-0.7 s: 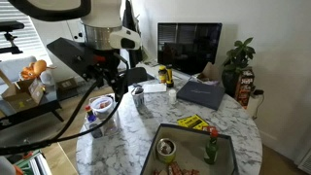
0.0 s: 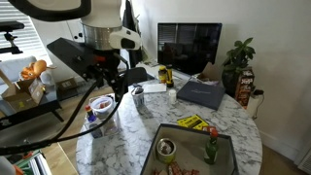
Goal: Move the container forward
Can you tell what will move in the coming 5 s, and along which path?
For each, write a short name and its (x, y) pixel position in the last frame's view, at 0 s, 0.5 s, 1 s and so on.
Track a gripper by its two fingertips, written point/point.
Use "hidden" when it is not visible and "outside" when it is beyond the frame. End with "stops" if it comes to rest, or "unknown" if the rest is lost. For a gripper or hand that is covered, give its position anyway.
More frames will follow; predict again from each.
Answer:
translucent white plastic container: (103, 108) (103, 108) (103, 108) (103, 108) (103, 108) (103, 108) (103, 109) (102, 108) (100, 103) (94, 80) (98, 75)
gripper: (119, 101)/(102, 88) (116, 83)/(100, 74) (102, 69)/(85, 67) (109, 73)/(94, 70) (120, 97)/(108, 92) (119, 101)/(106, 96) (113, 110)/(102, 105) (108, 112)/(105, 111) (105, 106)/(104, 105) (99, 81)/(98, 81) (103, 77)/(103, 76)

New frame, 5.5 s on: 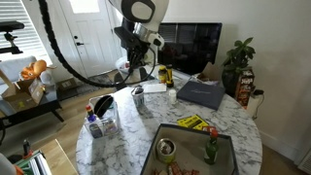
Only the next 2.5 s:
translucent white plastic container: (128, 70) (137, 74) (147, 77) (155, 79) (156, 80) (158, 85)
gripper: (131, 73)/(131, 73) (144, 81)/(144, 81) (150, 79)/(149, 79) (153, 79)/(153, 78) (156, 79)/(156, 79) (157, 85)/(156, 85)

